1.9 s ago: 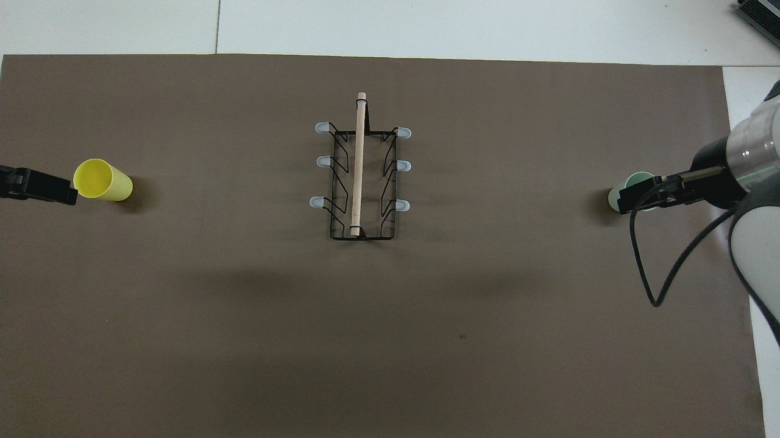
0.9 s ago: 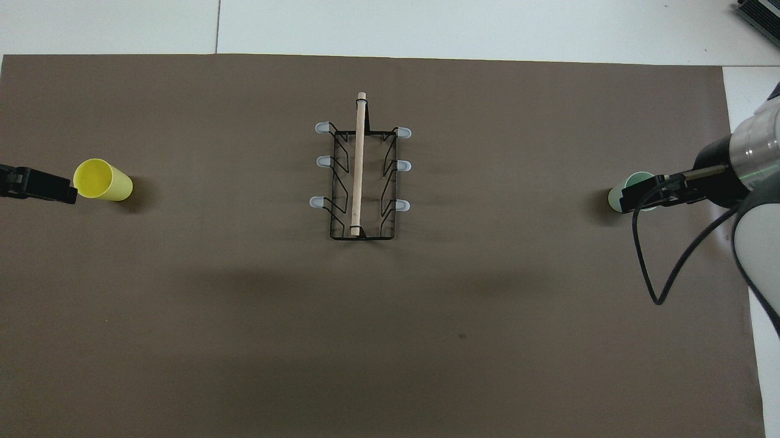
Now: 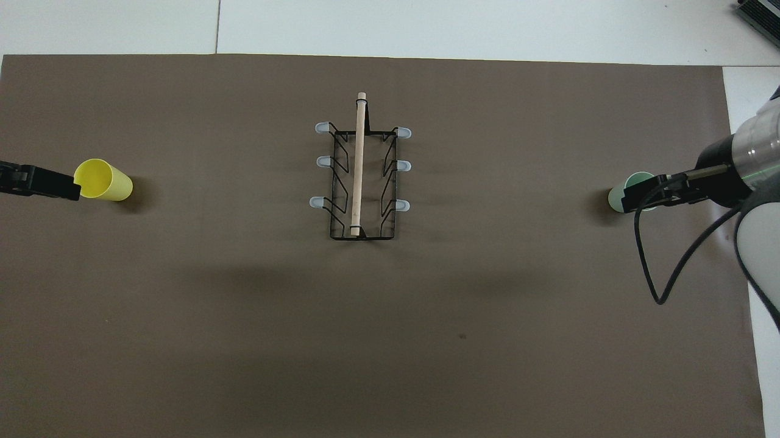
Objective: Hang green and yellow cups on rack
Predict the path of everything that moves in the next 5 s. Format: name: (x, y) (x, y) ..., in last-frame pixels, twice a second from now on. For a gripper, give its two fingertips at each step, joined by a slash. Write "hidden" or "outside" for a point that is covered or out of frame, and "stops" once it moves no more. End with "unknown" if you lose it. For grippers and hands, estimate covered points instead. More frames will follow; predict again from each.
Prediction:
yellow cup: (102, 180) (102, 180) (102, 180) (102, 180) (102, 180) (102, 180) (102, 180) (103, 180) (105, 178) (111, 172) (114, 145)
robot's left gripper: (71, 192)/(7, 186) (79, 173)/(16, 170) (104, 161)/(47, 162) (96, 133)/(45, 148) (87, 122)/(54, 156) (59, 132)/(49, 176) (54, 163)/(64, 204) (81, 173)/(100, 208) (98, 164)/(122, 196) (107, 158)/(130, 190) (117, 132)/(133, 160)
robot's right gripper: (688, 197)/(628, 205) (688, 197)/(628, 205) (703, 190)/(642, 206) (750, 176)/(696, 216) (743, 181)/(706, 232) (708, 174)/(697, 229) (652, 159)/(658, 207) (611, 169)/(622, 212) (602, 173)/(613, 214) (612, 175)/(625, 214) (628, 173)/(644, 211)

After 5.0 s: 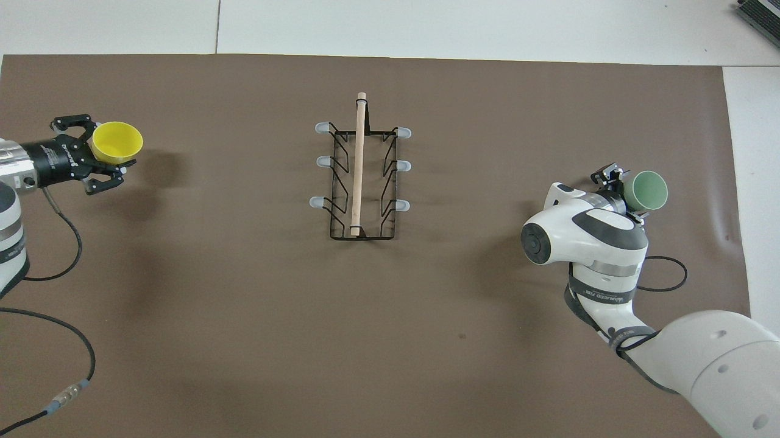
yellow cup: (115, 144) (110, 113) (173, 136) (246, 158) (278, 172) (293, 179) (306, 190) (315, 201) (323, 203) stops
green cup: (643, 191) (643, 191) (643, 187) (646, 184) hidden hidden (523, 186) (486, 174) (476, 184) (454, 190) (417, 201)
robot's left gripper: (116, 129)/(131, 158) (111, 93)/(117, 130) (179, 113)/(159, 145) (269, 142)/(241, 161) (297, 154)/(266, 166) (315, 164)/(285, 173) (326, 173)/(295, 181) (331, 185)/(294, 194) (315, 179)/(265, 189) (244, 181)/(188, 179) (144, 196)/(85, 193)
robot's right gripper: (628, 173)/(645, 211) (632, 178)/(643, 203) (631, 173)/(642, 199) (629, 172)/(633, 201) (607, 179)/(597, 211) (575, 180)/(555, 210) (511, 167)/(490, 195) (467, 152)/(443, 179) (463, 159)/(441, 190) (448, 163)/(426, 196) (409, 175)/(387, 205)

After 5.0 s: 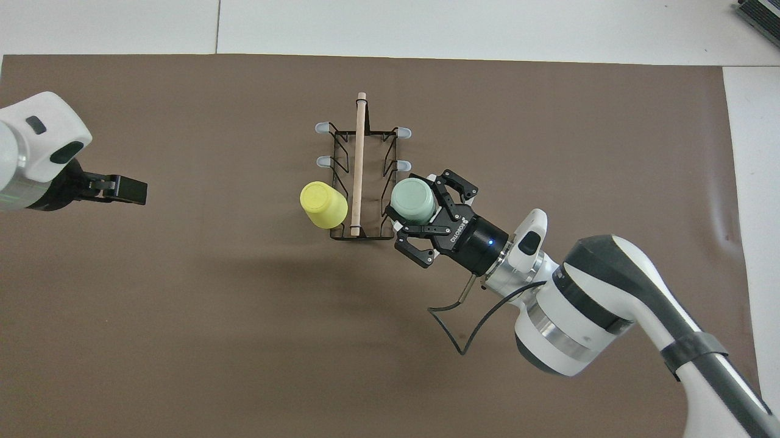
green cup: (414, 202) (409, 203) (394, 207) stops
robot's left gripper: (140, 196)/(80, 193) (85, 190)/(18, 184) (77, 203)/(11, 197) (82, 204)/(16, 200) (87, 204)/(22, 200) stops
robot's right gripper: (407, 176)/(385, 206) (403, 178)/(382, 207) (386, 185)/(367, 212) (386, 189)/(367, 215) (394, 185)/(369, 221) (397, 187)/(371, 224) (416, 187)/(387, 221) (443, 182)/(413, 220) (494, 147)/(473, 193) (560, 141)/(551, 196) (590, 178)/(578, 234)

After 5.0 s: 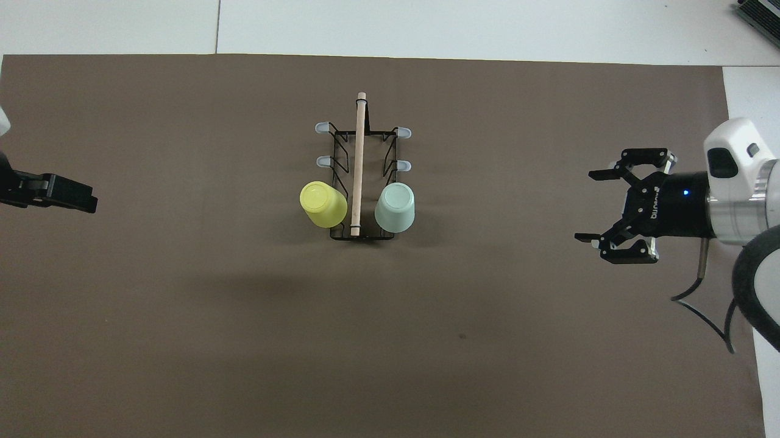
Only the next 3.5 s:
robot's right gripper: (591, 179)/(579, 235) (615, 199)/(596, 249) (657, 202)/(616, 234) (664, 206)/(617, 232) (680, 211)/(627, 228) (668, 221)/(610, 229) (660, 215)/(610, 221) (663, 211)/(605, 218)

